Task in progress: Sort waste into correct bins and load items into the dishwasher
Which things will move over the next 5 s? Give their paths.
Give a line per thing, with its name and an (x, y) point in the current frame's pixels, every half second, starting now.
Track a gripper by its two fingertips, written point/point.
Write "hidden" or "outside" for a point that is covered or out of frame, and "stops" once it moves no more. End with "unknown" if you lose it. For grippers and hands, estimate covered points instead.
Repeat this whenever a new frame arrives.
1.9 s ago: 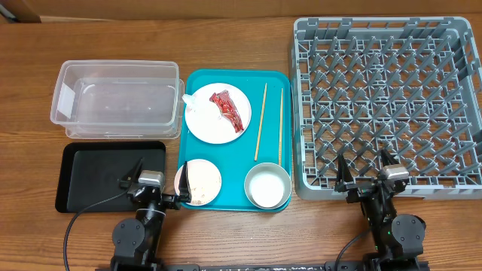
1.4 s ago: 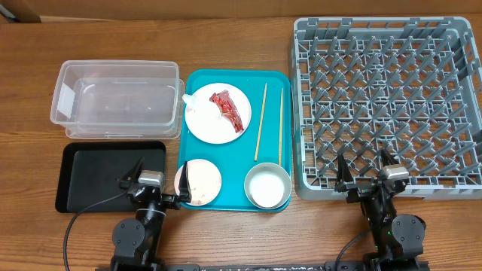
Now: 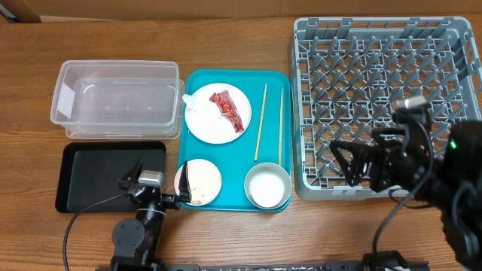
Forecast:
white cup: (267, 187) (267, 187) (267, 187) (267, 187) (267, 187) (261, 170) (251, 134) (253, 127) (275, 133) (307, 141) (328, 152)
robot's left gripper: (145, 158)/(185, 163) (145, 158)/(185, 163) (171, 161)/(202, 169) (186, 157)/(221, 152) (240, 169)/(265, 174) (251, 178)/(251, 178) (228, 125)/(228, 125) (243, 130)/(243, 130) (242, 132)/(245, 129) (217, 137)/(236, 133) (208, 140)/(229, 135)
robot's right gripper: (333, 145)/(371, 132) (312, 146)/(345, 142) (307, 131)/(339, 128) (307, 129)/(339, 126) (307, 131)/(339, 128) (307, 132)/(339, 129) (291, 139)/(319, 126) (256, 149)/(275, 117) (259, 148)/(269, 128) (307, 142)/(329, 137) (326, 166)/(350, 170)

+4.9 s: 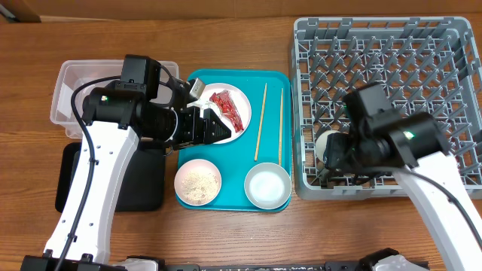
white cup: (330, 147) (323, 166) (321, 172) stops
crumpled white napkin: (200, 108) (200, 108) hidden hidden hidden hidden (116, 99) (116, 99) hidden hidden (116, 99)
red wrapper: (227, 110) (227, 110) (227, 110) (227, 110) (227, 110) (227, 110) (227, 110) (215, 117) (183, 109) (165, 103) (165, 102)
robot's left gripper: (209, 139)/(230, 134) (207, 146)/(231, 144) (188, 115)/(219, 109) (197, 120)/(216, 117) (201, 107)/(201, 107) (145, 89)/(169, 81) (210, 105)/(230, 100) (216, 116)/(216, 116) (137, 98)/(157, 89) (160, 115)/(184, 111) (205, 172)/(225, 170)
robot's right gripper: (328, 160)/(352, 163) (313, 154)/(353, 162) (310, 113)/(351, 119) (309, 126)/(350, 132) (310, 128)/(350, 134) stops

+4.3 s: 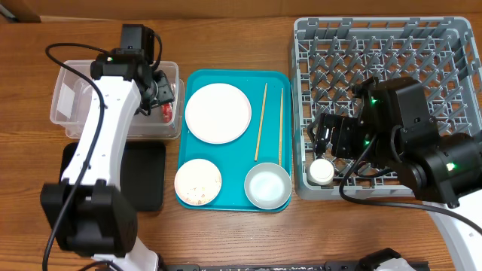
pink bowl: (198, 182) (198, 182) (198, 182) (197, 180) (179, 161) (158, 161) (145, 159) (133, 156) (135, 157) (144, 158) (166, 160)
white rice: (199, 184) (199, 184) (199, 184) (198, 182) (177, 166) (150, 176) (138, 184) (134, 181) stops
robot's left gripper: (144, 106)/(166, 98) (185, 151)/(210, 150) (218, 179)/(226, 179) (219, 183)/(219, 183) (190, 154)/(190, 154) (158, 152)/(158, 152) (131, 151)/(131, 150) (124, 146)/(124, 146) (128, 150)/(128, 150) (137, 150)/(137, 150) (178, 158)/(178, 158)

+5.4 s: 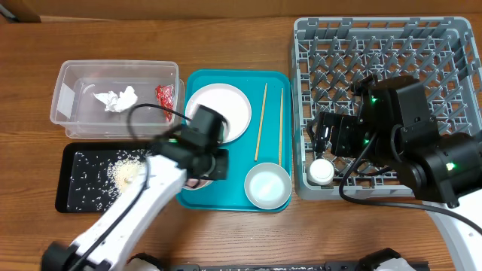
pink bowl: (194, 168) (209, 167) (209, 167) (209, 167) (209, 167) (209, 167) (209, 167) (209, 167) (209, 167) (209, 167) (220, 159)
robot's left gripper: (215, 168)/(216, 168) (201, 169)/(223, 170) (174, 132)/(205, 128) (166, 134)/(207, 131) (165, 137)/(208, 134) (148, 116)/(194, 111) (128, 146)/(170, 143) (143, 157)/(181, 158) (149, 160)/(186, 161) stops
robot's right gripper: (309, 129)/(350, 133) (309, 129)/(350, 133) (305, 126)/(345, 130) (302, 126)/(342, 130) (302, 126)/(342, 130) (302, 126)/(342, 130) (302, 126)/(342, 130) (302, 126)/(342, 130) (302, 126)/(342, 130) (277, 133)/(307, 132) (222, 154)/(239, 151)

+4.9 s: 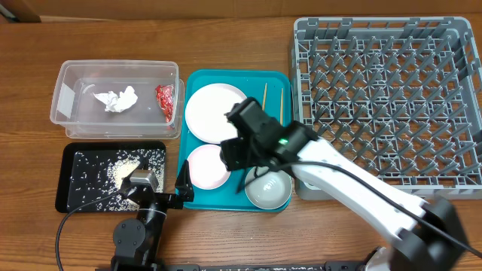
pink bowl: (209, 167) (266, 127) (324, 87) (393, 66) (384, 81) (374, 95) (365, 106) (356, 116) stops
grey bowl: (267, 185) (267, 185) (267, 185) (267, 185) (267, 185) (267, 185) (267, 185) (267, 185) (268, 183) (252, 153) hidden
robot's right gripper: (224, 157)/(243, 152) (235, 164)/(235, 164) (291, 105)/(291, 105) (419, 88)/(419, 88) (410, 93)/(410, 93) (374, 101)/(385, 100) (346, 113)/(366, 116) (268, 154)/(283, 146) (272, 166)/(281, 157) (272, 149)/(272, 149) (402, 82)/(402, 82)

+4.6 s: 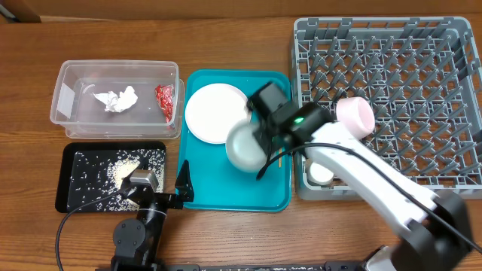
grey bowl: (248, 146) hidden hidden hidden hidden (414, 106) (418, 104) (421, 104) (410, 107) (409, 100) (405, 99)
robot's right gripper: (273, 128)/(274, 128) (430, 86)/(430, 86) (446, 121)/(446, 121) (428, 119)/(428, 119) (436, 116)/(437, 116) (430, 117)/(430, 117) (436, 110)/(436, 110) (436, 112)/(436, 112) (420, 114)/(421, 114) (419, 105)/(420, 105) (432, 107)/(432, 107)

